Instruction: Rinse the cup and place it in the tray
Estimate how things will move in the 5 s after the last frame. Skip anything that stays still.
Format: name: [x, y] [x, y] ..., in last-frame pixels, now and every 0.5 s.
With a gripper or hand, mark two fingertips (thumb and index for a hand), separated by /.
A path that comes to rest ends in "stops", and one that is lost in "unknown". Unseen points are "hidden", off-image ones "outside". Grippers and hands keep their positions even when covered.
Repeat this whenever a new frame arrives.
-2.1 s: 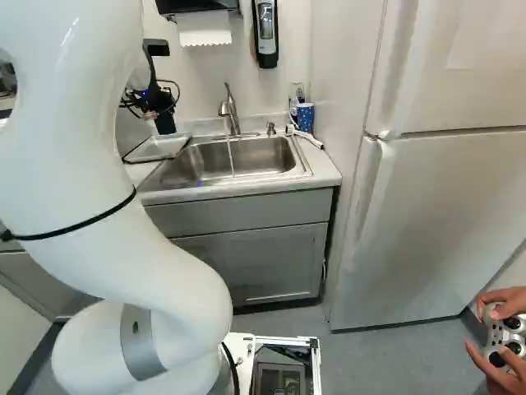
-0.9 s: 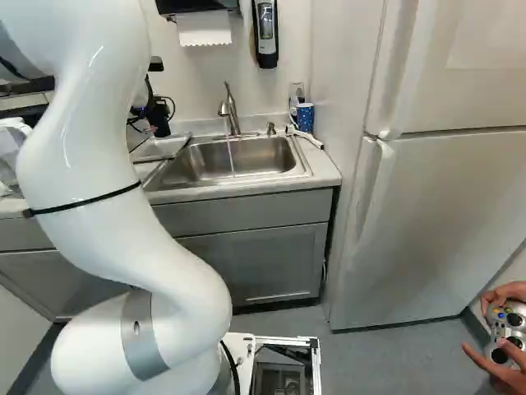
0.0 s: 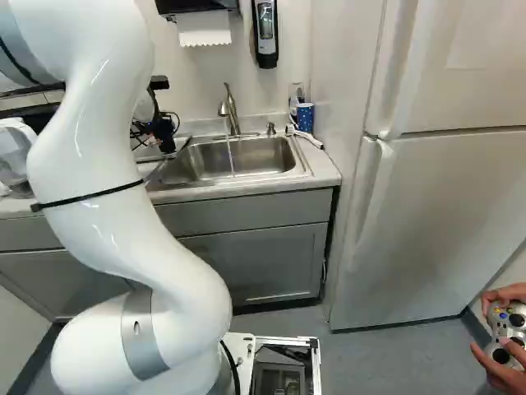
silver game controller: [510, 332] [506, 331] [509, 290] [511, 249] [513, 215] [512, 215] [513, 218] [514, 220] [517, 222] [520, 224] [523, 225]
black two-finger gripper: [150, 135]/[172, 130] [140, 135]/[182, 128] [137, 128]/[180, 120] [135, 120]/[179, 113] [134, 112]/[180, 106] [139, 102]/[188, 96] [147, 92]/[197, 86] [160, 88]/[207, 81] [170, 84]/[216, 77] [177, 81]/[222, 75] [182, 81]/[227, 74]
human hand on the left: [501, 339]/[471, 344] [503, 332]/[468, 335] [494, 289]/[469, 297] [486, 247]/[469, 259] [479, 213]/[469, 228] [480, 211]/[469, 227] [481, 214]/[470, 229] [483, 216]/[472, 232] [487, 217]/[475, 234] [493, 217]/[480, 235] [493, 221]/[482, 238]
human hand on the right: [502, 302]/[485, 317] [487, 299]/[482, 316] [487, 260]/[484, 276] [488, 222]/[486, 236] [488, 191]/[488, 204] [488, 191]/[488, 203] [489, 194]/[489, 206] [491, 196]/[491, 207] [494, 197]/[493, 207] [499, 197]/[496, 207] [501, 199]/[498, 208]

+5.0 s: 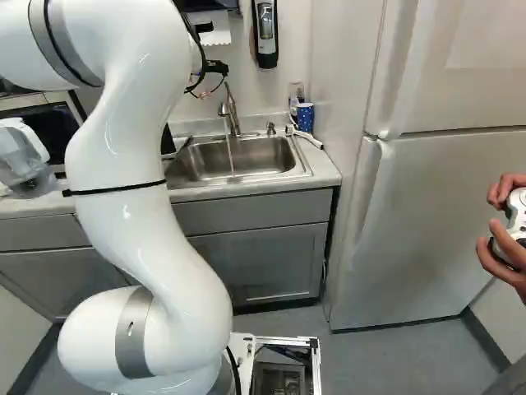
silver game controller: [523, 225] [520, 224] [519, 226] [518, 226] [518, 226] [517, 225] [516, 223] [514, 221] [511, 221] [510, 223] [510, 227]
black two-finger gripper: [182, 81]/[227, 74] [184, 82]/[228, 75] [185, 83]/[229, 76] [185, 84]/[230, 76] [186, 84]/[230, 77] [186, 85]/[230, 78] [185, 87]/[229, 80] [184, 90]/[228, 83] [183, 91]/[227, 84] [174, 89]/[219, 81] [173, 98]/[213, 91]
human hand on the left: [493, 221]/[482, 238] [491, 219]/[479, 235] [489, 221]/[478, 239] [488, 220]/[478, 238] [487, 219]/[477, 237] [484, 219]/[477, 235] [480, 218]/[477, 232] [478, 215]/[473, 231] [476, 215]/[469, 231] [472, 218]/[470, 234] [472, 223]/[471, 237]
human hand on the right: [501, 199]/[498, 208] [499, 197]/[496, 207] [497, 200]/[494, 209] [497, 200]/[494, 209] [497, 199]/[495, 209] [496, 198]/[494, 208] [494, 197]/[493, 206] [491, 195]/[491, 205] [489, 196]/[488, 207] [488, 198]/[487, 209] [488, 201]/[487, 212]

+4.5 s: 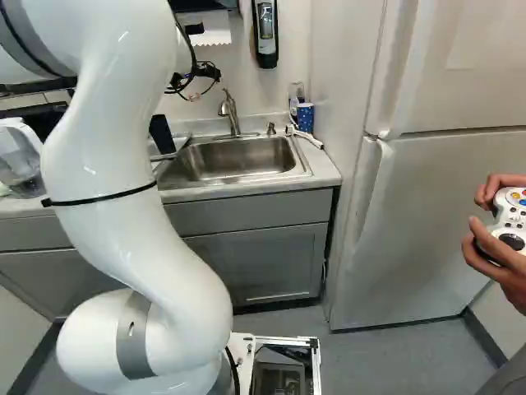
dark blue cup: [160, 134] [160, 134] [160, 134] [160, 134] [160, 134] [160, 134] [160, 134] [162, 133] [172, 131] [189, 127] [196, 123]
metal faucet handle: [227, 94] [227, 94] [227, 94] [227, 94] [227, 94] [227, 94] [227, 94] [229, 93] [237, 92] [251, 91] [255, 90]
silver game controller: [510, 223] [510, 227] [510, 230] [507, 229] [505, 230] [509, 241] [517, 251] [521, 251] [524, 253] hidden hidden
black two-finger gripper: [174, 89]/[219, 81] [173, 98]/[213, 91] [171, 108]/[208, 101] [177, 119]/[217, 113] [186, 127]/[227, 122] [190, 132]/[232, 128] stops
human hand on the left: [472, 218]/[470, 234] [472, 223]/[471, 237] [473, 227]/[471, 241] [468, 225]/[465, 239] [465, 229]/[465, 244] [464, 253]/[476, 264] [478, 267]/[488, 275] [486, 268]/[495, 277] [492, 269]/[500, 278] outside outside
human hand on the right: [488, 198]/[487, 209] [488, 201]/[487, 212] [487, 204]/[487, 216] [484, 203]/[484, 214] [487, 205]/[481, 217] [514, 211]/[484, 237] [520, 220]/[498, 247] [524, 221]/[504, 248] [524, 222]/[509, 249] outside outside

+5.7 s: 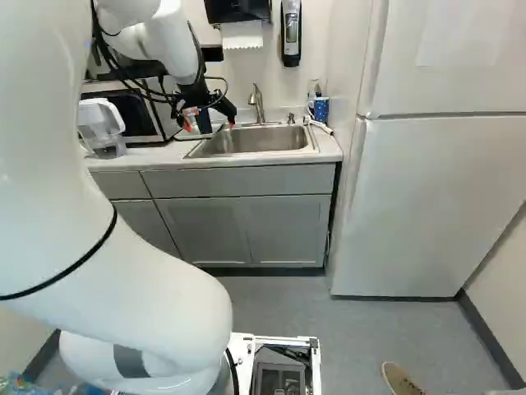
silver game controller: hidden hidden hidden hidden hidden hidden [509, 257] [491, 254] [488, 239] [475, 237] [448, 237]
black two-finger gripper: [190, 132]/[232, 128] [190, 132]/[232, 128] [190, 132]/[232, 128] [190, 132]/[232, 128] [193, 136]/[235, 132] [196, 142]/[239, 138] [201, 149]/[243, 144] [208, 158]/[249, 153] [211, 168]/[255, 165] [214, 178]/[258, 175] [216, 186]/[260, 183]
human hand on the right: outside outside [524, 234]/[523, 253] [524, 254]/[524, 274] [521, 251]/[518, 263] [515, 242]/[509, 245] [500, 237]/[491, 231] [475, 235]/[463, 224] [472, 232]/[452, 219] [461, 231]/[440, 221] [437, 232]/[417, 223]

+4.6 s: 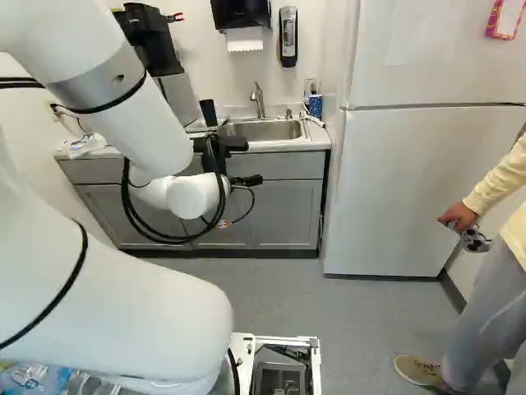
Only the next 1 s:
silver game controller: [472, 235] [442, 238] [452, 271]
human hand on the right: [458, 230]/[437, 220] [432, 233]/[412, 224] [441, 269]/[416, 257]

